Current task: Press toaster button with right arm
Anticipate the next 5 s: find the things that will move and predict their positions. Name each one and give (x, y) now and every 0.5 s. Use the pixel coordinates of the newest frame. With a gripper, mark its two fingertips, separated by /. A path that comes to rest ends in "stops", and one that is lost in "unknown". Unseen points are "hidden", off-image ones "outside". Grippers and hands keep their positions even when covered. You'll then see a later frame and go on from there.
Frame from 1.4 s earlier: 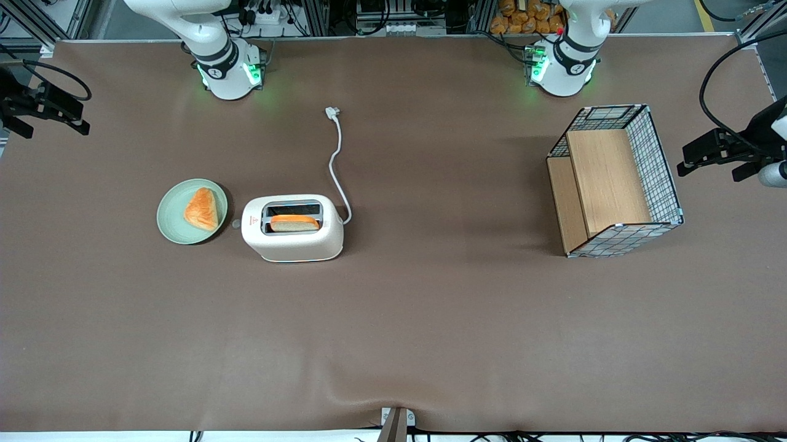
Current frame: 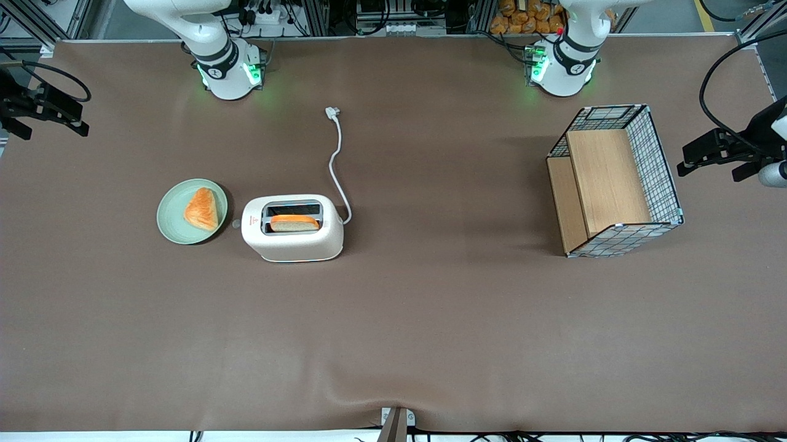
gripper: (34, 136)/(86, 132) (35, 137)/(88, 133) (43, 140)/(94, 136) (68, 143)/(90, 141) (87, 147)/(88, 147) (127, 166)/(128, 166) (171, 196)/(171, 196) (205, 216)/(206, 216) (225, 218)/(225, 218) (231, 216)/(231, 216) (234, 220)/(234, 220)

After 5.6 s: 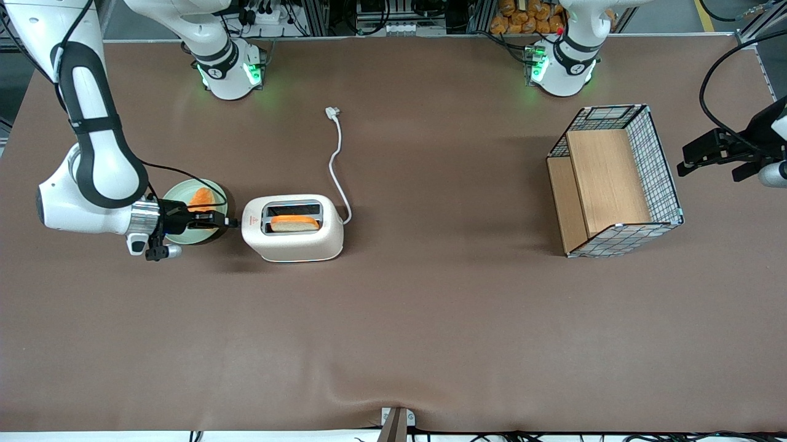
gripper: (237, 223)/(237, 223) (240, 224)/(240, 224) (243, 226)/(243, 226) (245, 228)/(245, 227) (246, 229)/(246, 229) (237, 230)/(237, 230) (178, 213)/(178, 213) (119, 199)/(119, 199) (51, 172)/(77, 168) (26, 162)/(77, 154) (16, 142)/(69, 133)

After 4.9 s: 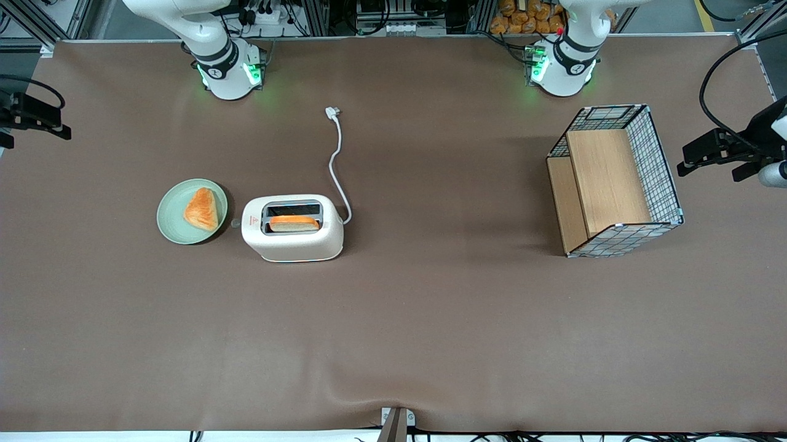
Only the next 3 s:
gripper: (17, 144)/(69, 135) (18, 142)/(70, 133) (21, 141)/(74, 131) (19, 140)/(72, 130) (13, 137)/(68, 127) (1, 148)/(59, 138) (10, 147)/(67, 141)

